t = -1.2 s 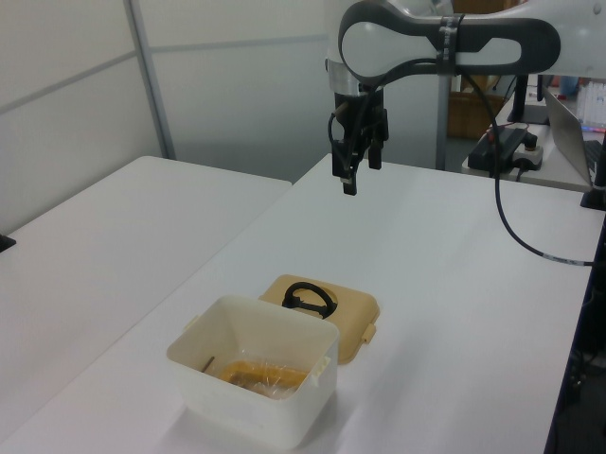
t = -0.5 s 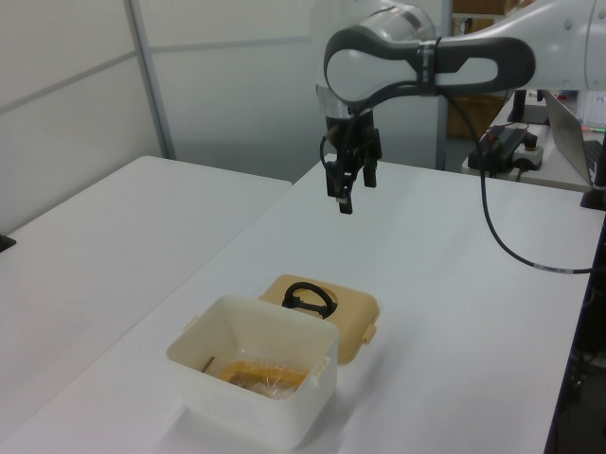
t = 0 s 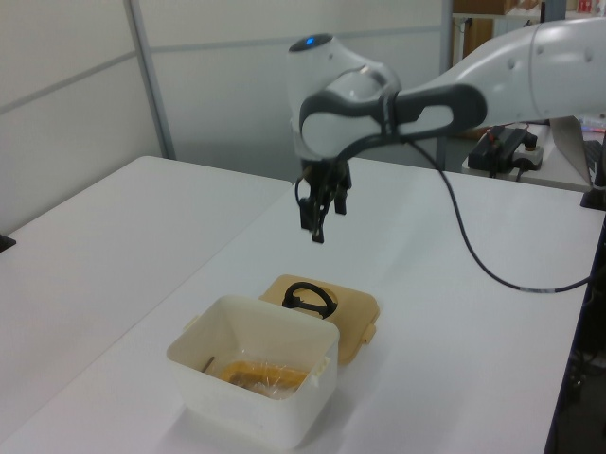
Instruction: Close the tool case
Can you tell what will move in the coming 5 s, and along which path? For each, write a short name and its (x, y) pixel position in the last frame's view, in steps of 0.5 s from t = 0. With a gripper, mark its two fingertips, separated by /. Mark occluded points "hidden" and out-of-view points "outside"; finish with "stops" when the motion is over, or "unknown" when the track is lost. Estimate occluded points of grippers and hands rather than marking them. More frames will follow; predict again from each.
tan lid with black handle: (312, 317) (312, 317) (312, 317) (312, 318) (319, 298) (337, 246) (316, 252) (279, 291) (261, 326) (257, 333) (255, 336)
gripper: (341, 215)/(320, 241) (325, 261)/(305, 289) (317, 289)/(301, 312) (310, 291)/(306, 297) (311, 277)/(309, 280) (353, 198)/(351, 200) (321, 219)/(318, 221) (277, 266)/(274, 269) (261, 288)/(257, 292) (257, 293)/(253, 297) (255, 296)/(251, 300)

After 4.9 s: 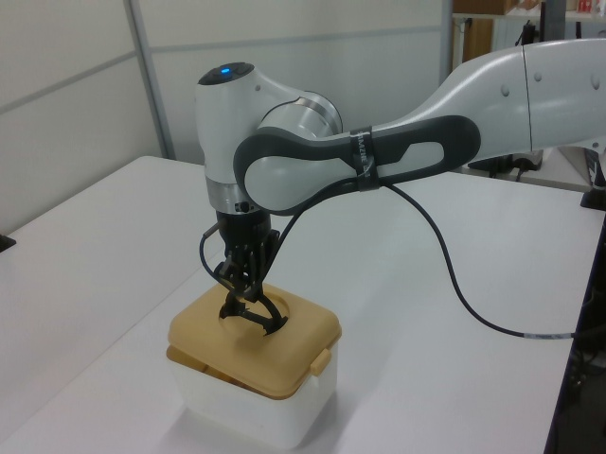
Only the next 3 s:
gripper: (255, 296)/(251, 299) (256, 297)/(249, 304) (264, 286)/(238, 312) (296, 225)/(264, 253) (355, 158)/(327, 182) (370, 161)/(342, 185) (383, 160)/(355, 184)

